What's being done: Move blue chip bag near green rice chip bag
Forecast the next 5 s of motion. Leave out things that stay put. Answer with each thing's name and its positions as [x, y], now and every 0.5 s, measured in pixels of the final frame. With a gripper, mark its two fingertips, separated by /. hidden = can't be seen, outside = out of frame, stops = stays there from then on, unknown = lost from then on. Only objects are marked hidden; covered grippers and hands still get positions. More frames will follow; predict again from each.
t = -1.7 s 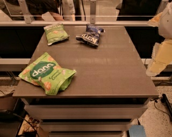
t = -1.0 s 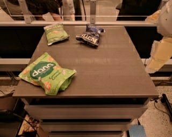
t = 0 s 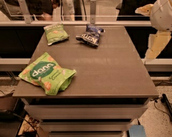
robot gripper: [136, 11]/[146, 60] [131, 8]/[143, 56] [126, 5]/[140, 51] [119, 2]/[136, 46] [112, 3]/[131, 44] [106, 6]/[125, 43] [101, 10]/[121, 44] [97, 12]/[118, 43] [92, 14]/[115, 43] [89, 17]/[112, 43] [85, 19]/[110, 44]

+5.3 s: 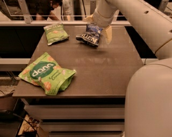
robot gripper: [83, 20]/[108, 44] [81, 22]/[106, 44] [80, 23]/[104, 45] [80, 25]/[105, 45] [79, 28]/[105, 45] [78, 29]/[104, 45] [77, 32]/[103, 47] [81, 35]/[102, 47] [84, 36]/[101, 45] [85, 37]/[100, 44] [86, 37]/[99, 44]

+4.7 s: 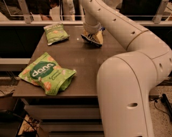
blue chip bag: [93, 36] [93, 36] [94, 34] [95, 30] [95, 27] [96, 25] [98, 25] [101, 27] [102, 31] [102, 35] [99, 41]
robot gripper: [86, 37]/[99, 44] [86, 37]/[99, 44] [87, 33]/[99, 41] [88, 28]/[98, 36] [90, 24]/[98, 33] [90, 22]/[98, 32] [92, 22]/[100, 33] [94, 23]/[103, 35] [95, 27]/[104, 40] [94, 32]/[104, 46] [91, 38]/[101, 53]

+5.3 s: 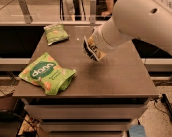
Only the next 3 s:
blue chip bag: [96, 45] [94, 54] [91, 62] [88, 64] [88, 64] [88, 65] [91, 74]
robot gripper: [88, 43]/[98, 58] [86, 51]/[95, 66] [82, 59]/[91, 75] [78, 61]/[88, 78] [78, 61]/[88, 77] [74, 56]/[89, 79] [68, 47]/[93, 87]

